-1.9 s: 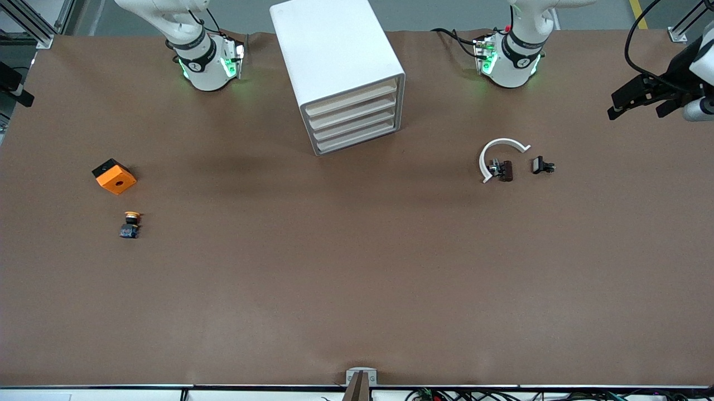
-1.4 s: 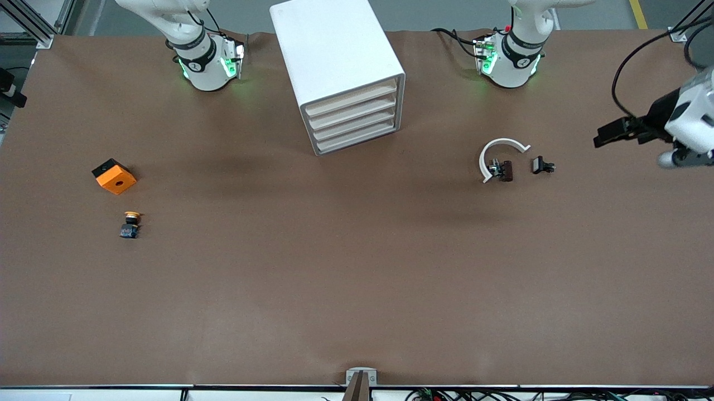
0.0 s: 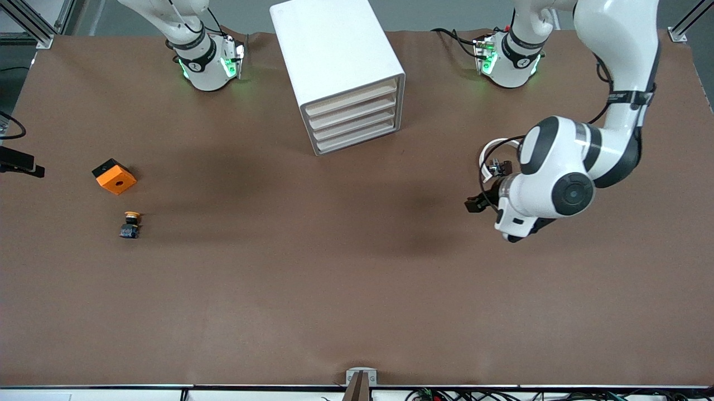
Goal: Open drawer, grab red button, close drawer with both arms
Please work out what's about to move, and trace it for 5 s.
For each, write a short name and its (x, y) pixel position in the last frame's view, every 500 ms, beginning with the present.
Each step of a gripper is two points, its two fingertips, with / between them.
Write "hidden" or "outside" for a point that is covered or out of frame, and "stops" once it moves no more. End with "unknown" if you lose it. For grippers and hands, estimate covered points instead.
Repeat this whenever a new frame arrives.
robot's left gripper: (469, 200)/(497, 184) (432, 195)/(454, 171) (429, 175)/(445, 147) (413, 163)/(422, 135) (408, 155)/(415, 128) (400, 143)/(406, 116) (394, 138)/(397, 114) (391, 129)/(393, 108) (390, 119)/(390, 105) (389, 112)/(390, 99) (388, 103)/(388, 91)
robot's right gripper: outside/(41, 173) outside/(34, 180) (18, 178)/(56, 184) (50, 169)/(83, 186) (91, 164)/(122, 187) (100, 162)/(130, 187) (100, 162)/(130, 187) (101, 162)/(131, 187) (108, 161)/(138, 186) (116, 160)/(145, 186) (118, 159)/(146, 186)

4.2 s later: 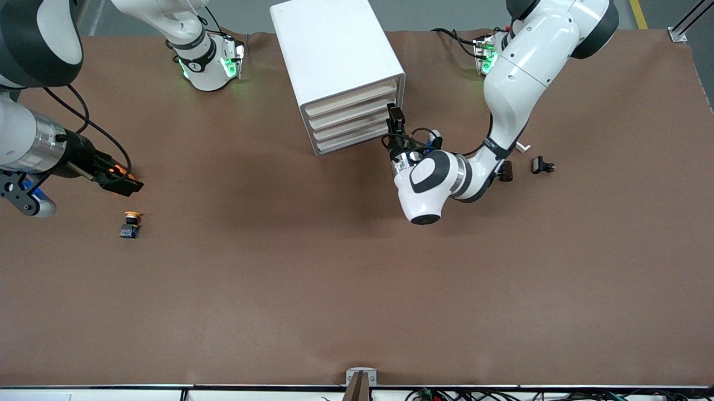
white drawer: (341, 65) (341, 65) (341, 65) (341, 65) (342, 67) (345, 79) (350, 92) (354, 105) (358, 117) (360, 122) (361, 126)
red button: hidden hidden hidden hidden hidden (371, 99) (375, 107) (380, 117) (386, 128) (389, 133) (390, 136)
robot's left gripper: (389, 117)/(389, 103) (390, 109)/(390, 96) (387, 101)/(387, 91) (387, 99)/(387, 96) (387, 100)/(387, 97) (390, 105)/(390, 102) (396, 115)/(396, 112) (401, 125)/(401, 121) (408, 136)/(408, 133) (414, 143)/(414, 139) (416, 149)/(415, 139)
robot's right gripper: (109, 161)/(139, 186) (117, 159)/(146, 186) (120, 159)/(149, 186) (127, 157)/(155, 185) (148, 152)/(174, 182) (170, 149)/(193, 182) (193, 144)/(214, 178) (228, 138)/(245, 173) (275, 128)/(288, 163) (329, 139)/(337, 172) (343, 134)/(352, 166)

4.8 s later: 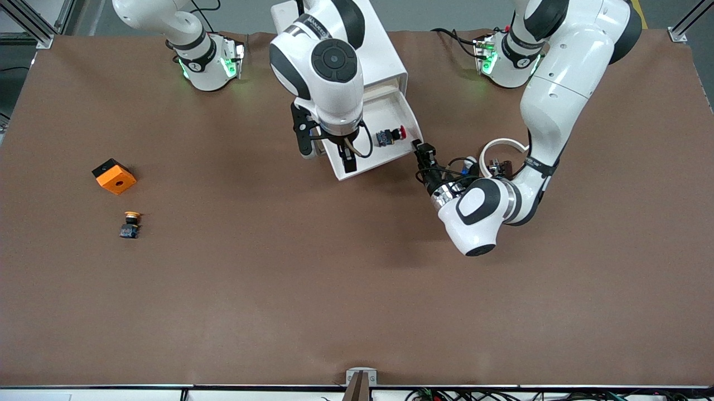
red button: (390, 136) (390, 136) (390, 136) (390, 136) (390, 136) (390, 136) (391, 136) (393, 139) (370, 148) (298, 173) (231, 197)
robot's left gripper: (415, 145)/(415, 140) (418, 158)/(417, 138) (421, 154)/(421, 134) (418, 149)/(422, 127) (427, 147)/(438, 121) (440, 153)/(459, 125) (459, 161)/(484, 136) (460, 189)/(487, 168) (464, 221)/(492, 202) (457, 235)/(486, 218) (431, 228)/(462, 215)
robot's right gripper: (340, 134)/(348, 166) (358, 134)/(369, 163) (367, 124)/(381, 152) (370, 130)/(384, 157) (371, 131)/(384, 158) (373, 129)/(386, 156) (376, 134)/(385, 155) (381, 139)/(386, 151) (366, 151)/(373, 163) (286, 176)/(297, 188) (212, 205)/(226, 214)

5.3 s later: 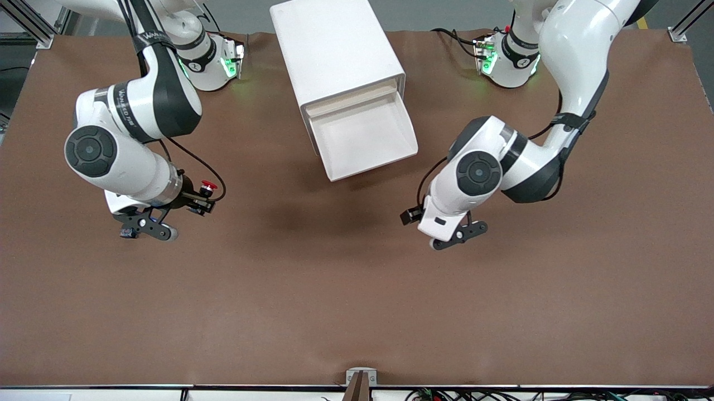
white drawer: (361, 126) (361, 126) (361, 126) (361, 126) (361, 124) (361, 123) (359, 118) (356, 109) (353, 100) (349, 88) (345, 76)
red button: (203, 195) (189, 194) (175, 204) (168, 213) (169, 216) (169, 218) (170, 220) stops
robot's left gripper: (411, 219)/(442, 207) (388, 209)/(418, 199) (371, 196)/(402, 187) (363, 185)/(393, 176) (358, 178)/(388, 170) (356, 176)/(385, 167) (353, 173)/(382, 164) (350, 169)/(379, 160) (340, 156)/(369, 148) (334, 146)/(362, 138) (330, 139)/(358, 132)
robot's right gripper: (195, 201)/(209, 208) (182, 201)/(195, 204) (167, 211)/(180, 212) (159, 219)/(171, 221) (157, 220)/(169, 222) (159, 223)/(171, 225) (161, 224)/(173, 226) (161, 226)/(173, 228) (161, 227)/(176, 229) (146, 226)/(174, 230) (96, 215)/(129, 221)

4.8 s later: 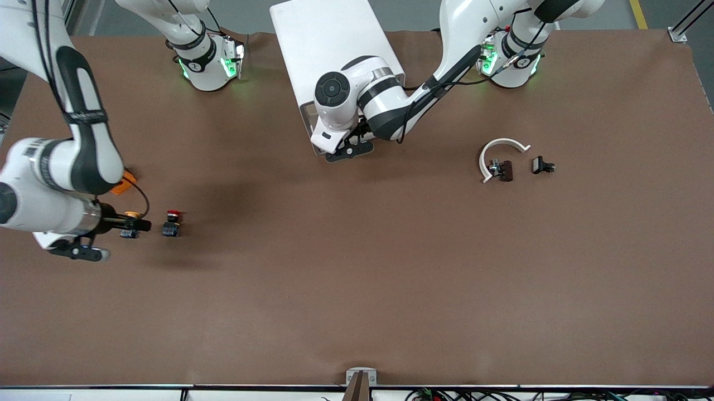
white drawer: (346, 79) (343, 70) stops
robot's left gripper: (331, 142)/(360, 134) (327, 134)/(355, 127) (325, 131)/(353, 123) (325, 131)/(353, 123) (329, 149)/(358, 139) (353, 179)/(382, 169) (410, 213)/(441, 204) (497, 212)/(530, 206) (571, 196)/(606, 194) (583, 185)/(622, 182) (586, 174)/(627, 170)
robot's right gripper: (117, 221)/(148, 226) (64, 196)/(102, 199) (27, 171)/(71, 172) (30, 168)/(73, 170) (43, 167)/(86, 172) (25, 144)/(71, 151) (17, 149)/(62, 156) (11, 138)/(56, 141) (20, 127)/(64, 129) (25, 127)/(69, 129) (29, 126)/(78, 127)

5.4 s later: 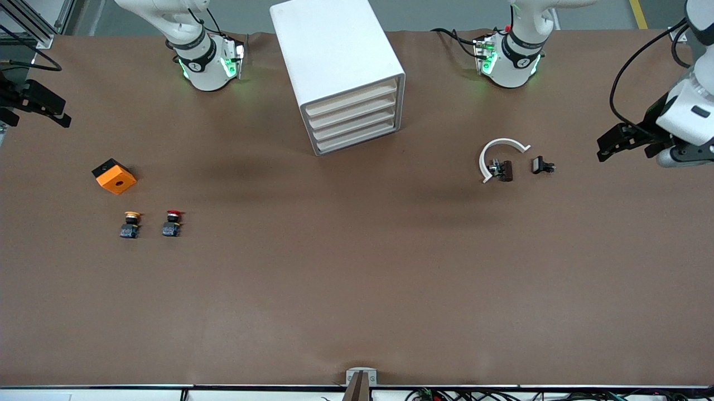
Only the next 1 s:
robot's left gripper: (601, 158)/(645, 154) (614, 136)/(661, 132) (615, 130)/(662, 127)

